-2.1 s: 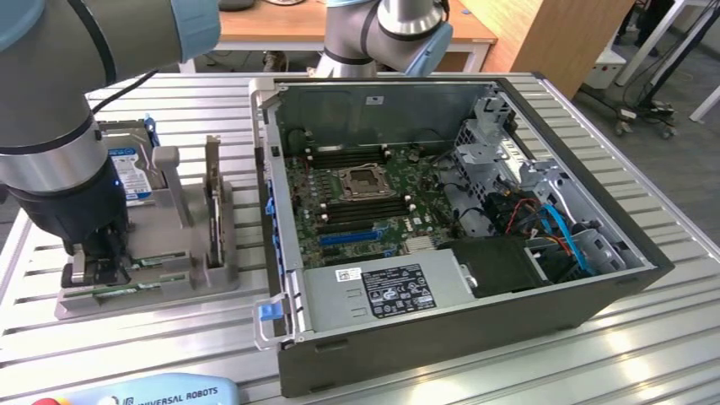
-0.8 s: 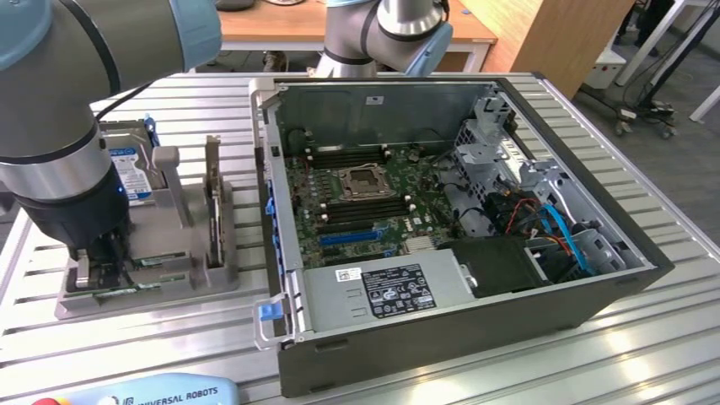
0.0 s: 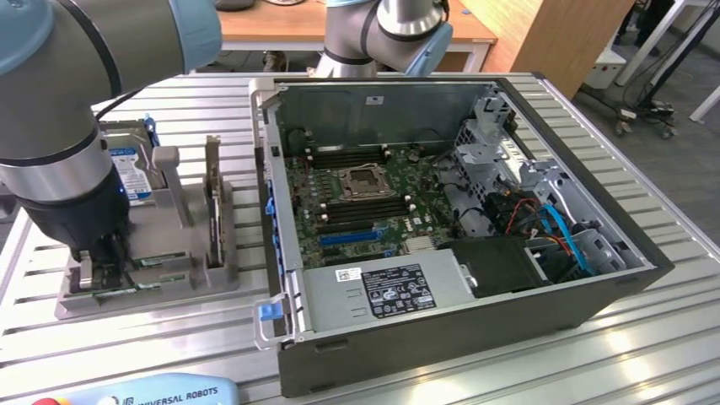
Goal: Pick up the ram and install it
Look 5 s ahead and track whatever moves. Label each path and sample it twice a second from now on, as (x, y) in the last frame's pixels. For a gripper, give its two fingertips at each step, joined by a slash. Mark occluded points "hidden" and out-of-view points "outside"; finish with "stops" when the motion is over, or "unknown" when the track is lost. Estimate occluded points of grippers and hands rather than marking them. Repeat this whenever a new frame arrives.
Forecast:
gripper: (126, 273)/(123, 287) (127, 275)/(124, 289) (128, 277)/(126, 291) (128, 278)/(126, 292) (131, 278)/(128, 293) (134, 278)/(132, 292) (139, 277)/(137, 291) (142, 277)/(140, 291) stops

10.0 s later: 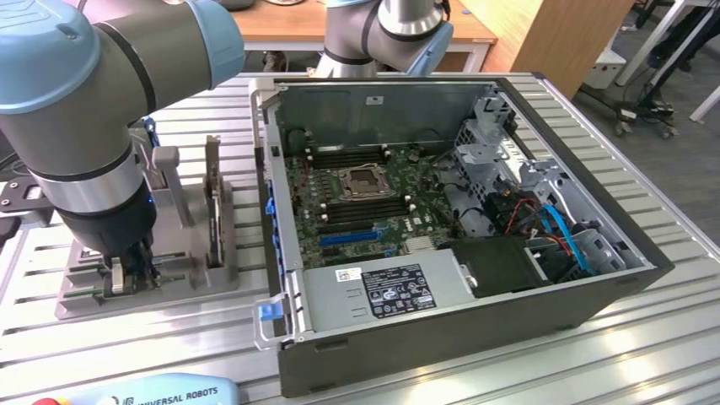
green RAM stick: (124, 288) (124, 288) (124, 288) (124, 288) (124, 288) (124, 288) (123, 285) (121, 281) (118, 277) (114, 271) (109, 265)
gripper: (147, 280)/(146, 288) (147, 280)/(146, 288) (147, 283)/(147, 284) (147, 283)/(147, 284) (147, 283)/(147, 284) (146, 283)/(146, 284) (145, 280)/(145, 281) (143, 276)/(143, 277) (140, 272)/(140, 273) (136, 265)/(136, 266) (132, 258)/(132, 259)

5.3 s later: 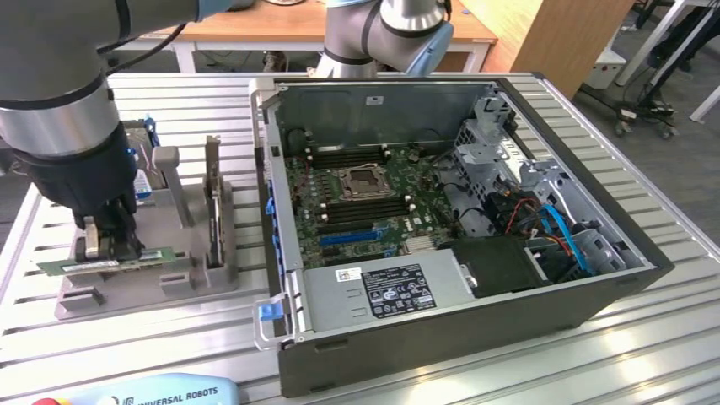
green RAM stick: (107, 262) (104, 257) (101, 253) (97, 248) (93, 243) (89, 236) (85, 231) (81, 226) (78, 221) (75, 218) (72, 214)
gripper: (130, 254)/(130, 255) (127, 249)/(127, 250) (126, 246)/(126, 247) (123, 241)/(123, 242) (120, 235)/(119, 236) (116, 229)/(116, 230) (113, 223)/(113, 224) (110, 218)/(110, 219) (108, 214)/(107, 215) (105, 209)/(105, 211) (103, 206)/(103, 207)

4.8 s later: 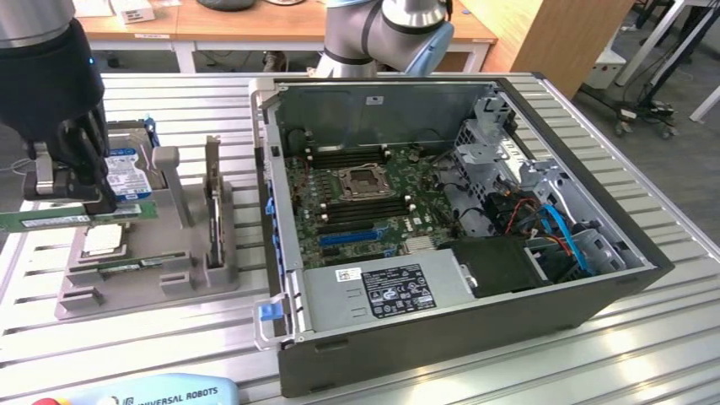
green RAM stick: (73, 216) (71, 212) (67, 207) (62, 200) (58, 194) (53, 187) (49, 181) (46, 176) (51, 172) (61, 169) (71, 167)
gripper: (104, 207)/(104, 208) (102, 204)/(102, 205) (99, 199)/(99, 200) (95, 192)/(95, 193) (92, 186)/(91, 187) (87, 178)/(87, 179) (84, 171)/(83, 172) (79, 164)/(79, 165) (79, 163)/(79, 165) (79, 157)/(79, 158) (90, 155)/(89, 156)

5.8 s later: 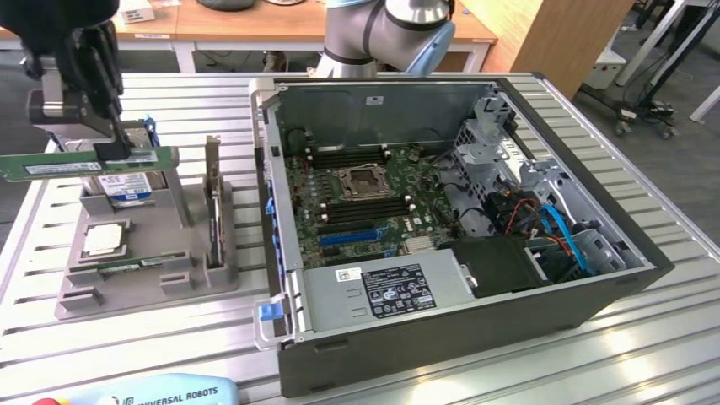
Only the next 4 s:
green RAM stick: (88, 163) (100, 162) (117, 161) (133, 159) (150, 159) (165, 158) (180, 157) (196, 156) (205, 155)
gripper: (117, 153)/(116, 154) (135, 152)/(134, 153) (150, 151)/(150, 152) (167, 150)/(167, 152) (182, 150)/(182, 151) (195, 149)/(195, 150) (209, 148)/(209, 149) (224, 147)/(224, 148) (239, 146)/(239, 147)

